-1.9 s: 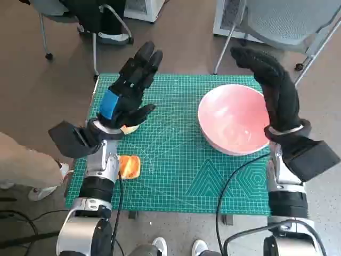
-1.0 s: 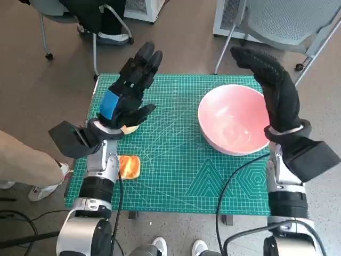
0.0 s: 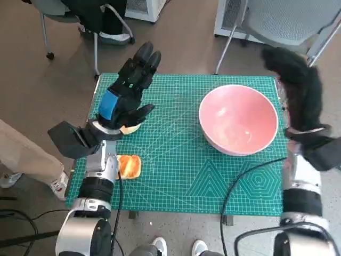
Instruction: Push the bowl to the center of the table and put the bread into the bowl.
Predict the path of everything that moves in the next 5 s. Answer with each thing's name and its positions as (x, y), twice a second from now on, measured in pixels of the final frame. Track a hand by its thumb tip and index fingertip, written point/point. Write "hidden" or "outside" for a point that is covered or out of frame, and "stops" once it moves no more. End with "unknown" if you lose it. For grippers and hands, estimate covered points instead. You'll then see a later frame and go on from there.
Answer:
pink bowl: (237, 120) (237, 120) (237, 120) (237, 120) (237, 120) (237, 120) (237, 120) (233, 120) (228, 121) (222, 122) (210, 124)
left robot hand: (153, 107)/(158, 53) (152, 108)/(158, 54) (149, 109)/(155, 54) (146, 109)/(151, 55) (143, 110)/(147, 55) (140, 110)/(144, 55) (137, 110)/(140, 55) (136, 110)/(139, 56) stops
right robot hand: (314, 68)/(266, 51) (338, 64)/(293, 50) (337, 68)/(295, 60) (333, 74)/(295, 69) (328, 80)/(291, 78) (322, 86)/(287, 86) (317, 92)/(283, 94) (307, 94)/(275, 96) (297, 96)/(266, 98) (286, 97)/(257, 100) (272, 97)/(243, 99)

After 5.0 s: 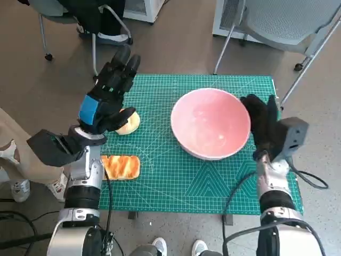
pink bowl: (210, 124) (207, 125) (203, 126) (199, 127) stops
left robot hand: (134, 109)/(137, 56) (134, 109)/(136, 56) (133, 109)/(135, 55) (132, 109)/(134, 55) (129, 112)/(126, 54) (120, 125)/(115, 61) (114, 148)/(116, 84) (108, 174)/(120, 112) (103, 200)/(124, 139) (101, 199)/(125, 142) (99, 192)/(124, 140)
right robot hand: (272, 97)/(243, 99) (271, 93)/(242, 96) (270, 90)/(241, 94) (269, 87)/(240, 91) (270, 74)/(236, 53) (260, 74)/(220, 50) (256, 75)/(215, 52) (253, 76)/(213, 53) stops

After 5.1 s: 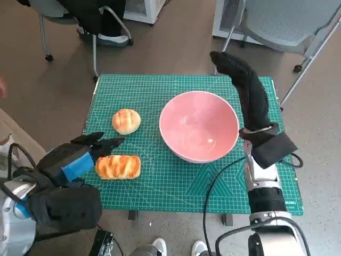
rectangular bread loaf: (118, 167) (118, 167) (118, 167) (118, 167) (118, 167) (118, 167) (118, 167) (118, 167) (118, 167) (119, 164) (120, 158)
left robot hand: (98, 191)/(124, 139) (100, 188)/(126, 138) (103, 186)/(129, 138) (106, 185)/(131, 139) (109, 185)/(134, 142) (112, 185)/(137, 145) (115, 185)/(139, 147) (117, 183)/(140, 150) (118, 179)/(140, 147) (119, 176)/(140, 147) (119, 170)/(136, 146)
right robot hand: (252, 75)/(212, 54) (253, 74)/(212, 54) (255, 73)/(213, 54) (257, 73)/(214, 54) (258, 73)/(215, 54) (260, 73)/(217, 54) (261, 73)/(218, 55) (262, 74)/(219, 55) stops

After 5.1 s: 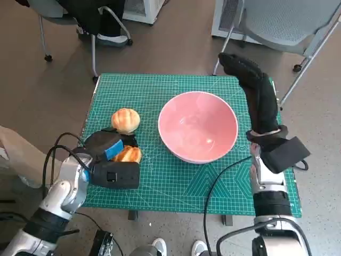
rectangular bread loaf: (120, 156) (120, 157) (119, 157) (116, 164) (115, 145) (120, 127) (149, 111) (180, 103) (198, 98) (197, 99) (192, 110)
left robot hand: (119, 168)/(135, 146) (119, 168)/(135, 147) (117, 170)/(135, 149) (111, 176)/(133, 155) (111, 161)/(134, 134) (116, 145)/(141, 114) (142, 129)/(169, 99) (172, 119)/(201, 93) (189, 114)/(219, 90) (189, 114)/(219, 89) (188, 115)/(219, 85)
right robot hand: (265, 75)/(221, 55) (265, 75)/(221, 55) (265, 75)/(221, 55) (265, 75)/(220, 56) (263, 73)/(219, 56) (262, 73)/(217, 56) (262, 74)/(218, 57) (268, 77)/(224, 58) (276, 81)/(230, 60) (280, 81)/(235, 60) (285, 81)/(239, 59)

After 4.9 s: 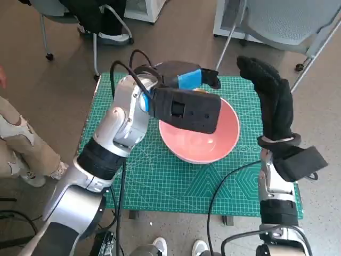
rectangular bread loaf: (192, 102) (194, 140) (192, 136) (191, 130) stops
left robot hand: (188, 115)/(218, 87) (188, 115)/(221, 76) (186, 114)/(220, 75) (163, 106)/(203, 63) (114, 111)/(150, 54) (103, 123)/(134, 67) (105, 124)/(135, 74) (114, 125)/(138, 80) (123, 127)/(138, 83) (126, 127)/(138, 86) (125, 129)/(136, 91)
right robot hand: (285, 81)/(239, 59) (285, 81)/(240, 59) (285, 82)/(239, 60) (284, 81)/(239, 59) (280, 79)/(236, 58) (272, 78)/(227, 59) (273, 77)/(227, 58) (273, 77)/(228, 59) (276, 76)/(229, 57) (277, 76)/(231, 57) (279, 76)/(232, 57)

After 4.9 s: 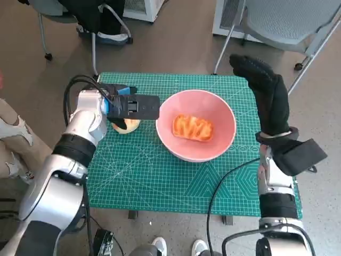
left robot hand: (125, 129)/(136, 90) (123, 133)/(134, 97) (120, 135)/(132, 100) (122, 137)/(133, 102) (125, 139)/(136, 104) (127, 140)/(137, 105) (126, 137)/(136, 105) (125, 133)/(135, 106) stops
right robot hand: (279, 76)/(232, 57) (280, 76)/(233, 57) (280, 76)/(233, 58) (282, 77)/(236, 59) (283, 79)/(237, 60) (285, 80)/(238, 61) stops

